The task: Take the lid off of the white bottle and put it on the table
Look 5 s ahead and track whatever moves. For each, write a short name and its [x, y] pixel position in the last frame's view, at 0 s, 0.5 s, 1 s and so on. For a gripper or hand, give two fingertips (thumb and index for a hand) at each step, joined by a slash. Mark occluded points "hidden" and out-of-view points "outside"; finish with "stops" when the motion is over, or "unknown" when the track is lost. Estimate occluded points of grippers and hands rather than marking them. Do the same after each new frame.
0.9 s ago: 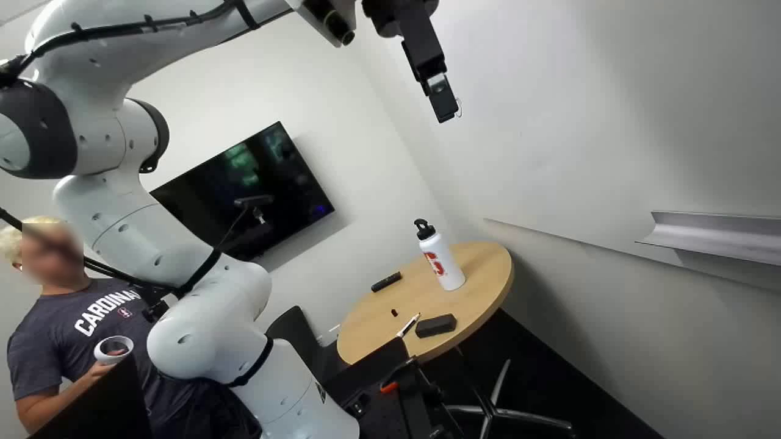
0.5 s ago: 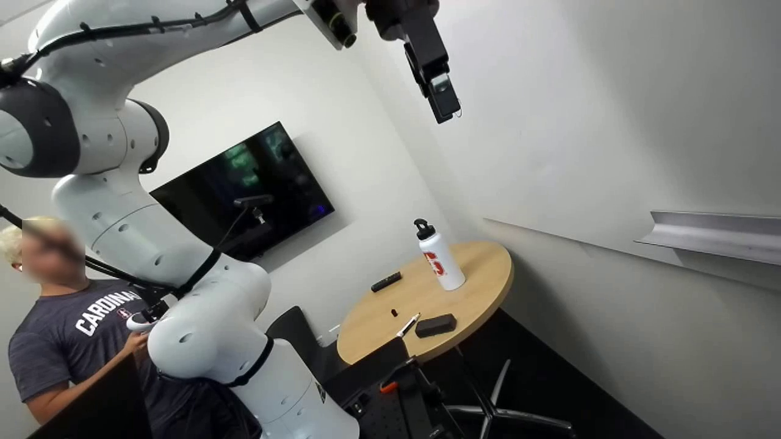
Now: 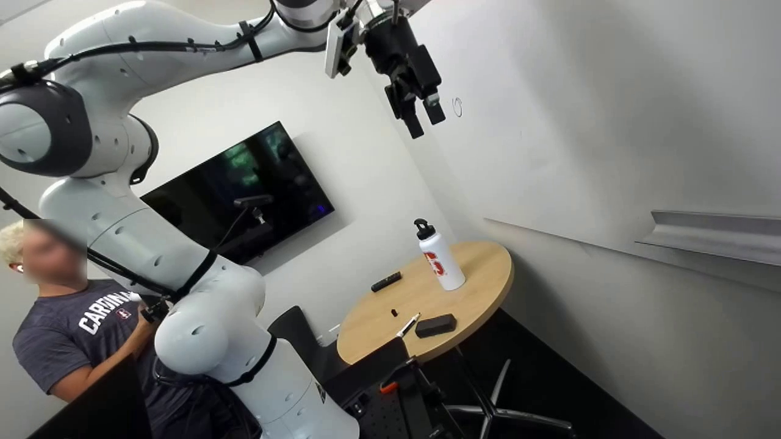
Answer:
human hand: [150, 310]/[161, 317] [109, 313]/[107, 323] [129, 319]/[130, 330] [151, 325]/[154, 338] [130, 338]/[134, 346] [146, 341]/[151, 349] [168, 328]/[174, 337] [174, 324]/[181, 334] [174, 324]/[182, 334] [173, 329]/[181, 339] [168, 333]/[175, 342]
gripper: [441, 122]/[421, 136] [406, 130]/[383, 148] [411, 135]/[385, 154] [441, 172]/[412, 188] [431, 192]/[404, 205] [431, 189]/[406, 204] [421, 198]/[401, 214] [429, 200]/[410, 215] [425, 206]/[406, 220] stops

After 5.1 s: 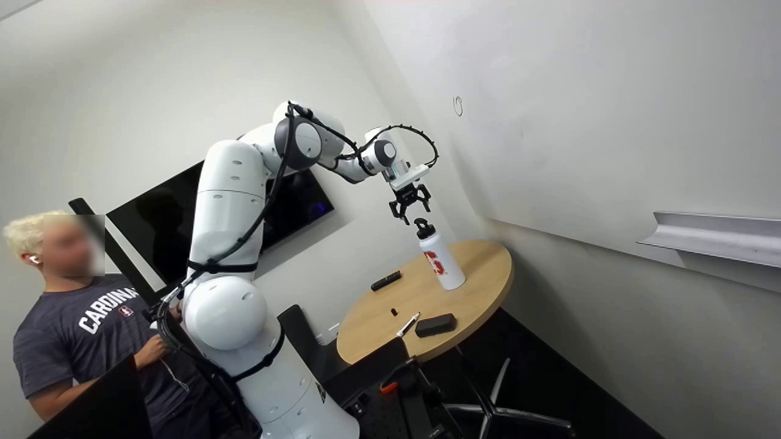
black bottle lid: [423, 227] [423, 227] [423, 227] [423, 226] [420, 216] [420, 206] [428, 223] [443, 251] [457, 271] [464, 284] [472, 288]
human hand: [166, 334]/[173, 343] [161, 331]/[168, 340] [157, 327]/[163, 337] [152, 324]/[158, 334] [136, 324]/[142, 334] [103, 357]/[105, 366] [98, 385]/[106, 395] outside outside outside outside
gripper: [428, 212]/[409, 224] [426, 218]/[415, 225] [423, 220]/[419, 223] [422, 219]/[418, 222] [417, 209]/[413, 212] [416, 193]/[412, 197] [424, 216]/[420, 219] [440, 242]/[435, 245] [457, 265]/[452, 266] [462, 276]/[457, 277] [471, 281]/[466, 282]

